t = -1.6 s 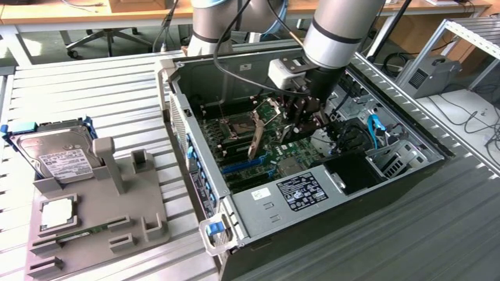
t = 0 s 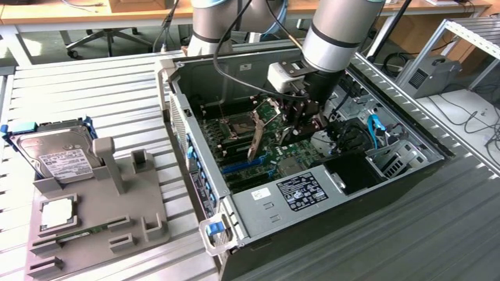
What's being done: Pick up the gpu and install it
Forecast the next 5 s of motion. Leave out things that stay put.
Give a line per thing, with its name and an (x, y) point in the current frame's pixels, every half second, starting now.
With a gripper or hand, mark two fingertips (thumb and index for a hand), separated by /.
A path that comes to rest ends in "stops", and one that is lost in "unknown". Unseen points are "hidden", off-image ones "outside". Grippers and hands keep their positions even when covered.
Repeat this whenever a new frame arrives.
graphics card with metal bracket: (280, 135) (280, 136) (280, 136) (279, 137) (278, 138) (275, 139) (272, 140) (270, 141) (268, 142) stops
gripper: (286, 132)/(291, 138) (286, 133)/(291, 138) (286, 133)/(290, 139) (286, 134)/(290, 140) (283, 134)/(288, 140) (281, 135)/(286, 141) (279, 136)/(283, 142) (277, 137)/(281, 143) stops

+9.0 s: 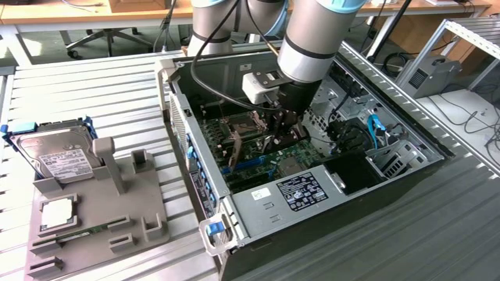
graphics card with metal bracket: (261, 145) (261, 145) (260, 146) (260, 146) (260, 146) (259, 147) (258, 147) (255, 148) (252, 148) (249, 149) (245, 150)
gripper: (268, 141)/(273, 147) (268, 141)/(272, 147) (268, 141)/(272, 147) (267, 141)/(272, 148) (267, 142)/(271, 148) (266, 142)/(270, 148) (265, 143)/(269, 149) (264, 143)/(268, 150) (261, 144)/(265, 150) (256, 144)/(260, 150) (253, 145)/(256, 151)

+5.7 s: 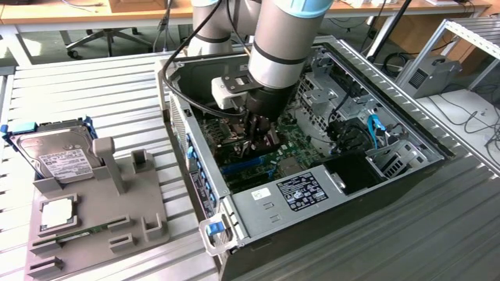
human hand: outside outside outside outside outside outside outside (496, 208)/(484, 223) (499, 221)/(489, 228) outside outside
gripper: (247, 146)/(251, 152) (245, 147)/(249, 154) (245, 149)/(249, 155) (244, 149)/(247, 155) (243, 149)/(247, 156) (243, 150)/(246, 157) (243, 152)/(246, 159) (243, 153)/(246, 160) stops

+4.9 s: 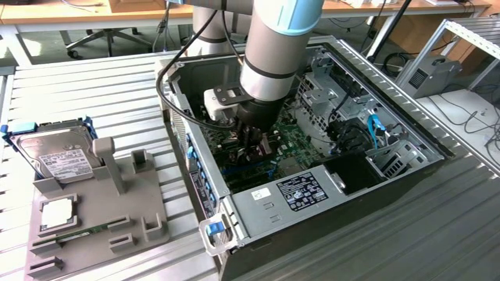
gripper: (242, 152)/(247, 163) (241, 151)/(247, 163) (243, 144)/(249, 157) (258, 142)/(258, 142) (260, 142)/(260, 142) (260, 142)/(260, 142) (258, 142)/(258, 143) (249, 146)/(249, 146) (246, 148)/(246, 148) (243, 150)/(244, 150) (241, 150)/(242, 150)

